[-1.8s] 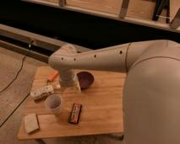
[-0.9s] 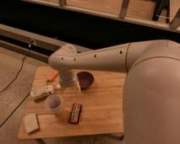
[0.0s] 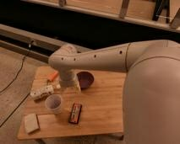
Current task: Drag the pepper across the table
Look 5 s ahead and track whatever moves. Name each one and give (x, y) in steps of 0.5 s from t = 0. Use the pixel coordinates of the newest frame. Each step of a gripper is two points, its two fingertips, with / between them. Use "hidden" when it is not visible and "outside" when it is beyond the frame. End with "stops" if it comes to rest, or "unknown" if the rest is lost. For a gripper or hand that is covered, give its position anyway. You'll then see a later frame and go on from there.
robot's right gripper: (63, 95)/(81, 93) (57, 90)/(75, 87) (50, 83)/(66, 79) (44, 78)/(60, 75) (41, 78)/(57, 75) (39, 81)/(54, 78) (42, 81)/(57, 79) (43, 79)/(58, 78) (46, 78)/(60, 76) (46, 78)/(60, 76) (45, 78)/(59, 75)

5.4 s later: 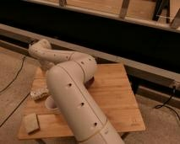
robot's right gripper: (44, 78)/(58, 74) (44, 79)/(58, 75) (43, 79)/(57, 76) (43, 78)/(56, 76) (43, 79)/(56, 77) (44, 79)/(57, 78) (45, 79)/(58, 78) (47, 80)/(56, 79) (46, 80)/(57, 79) (47, 80)/(55, 79) (48, 80)/(53, 79)

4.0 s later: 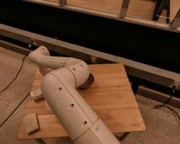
orange pepper: hidden hidden hidden (52, 76) (48, 77) (44, 78) hidden hidden hidden hidden hidden
robot's right gripper: (46, 80)/(57, 79) (47, 80)/(55, 79) (48, 80)/(53, 79) (47, 80)/(53, 80) (45, 82)/(50, 81) (40, 83)/(46, 82) (35, 85)/(41, 83) (33, 88)/(38, 85) (29, 92)/(34, 88) (25, 95)/(30, 91) (18, 103)/(28, 92)

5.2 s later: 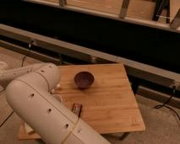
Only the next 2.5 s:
robot's right gripper: (16, 106)/(28, 91) (15, 108)/(28, 92) (17, 104)/(30, 89) (24, 87)/(40, 76) (37, 76)/(54, 69) (49, 72)/(67, 67)

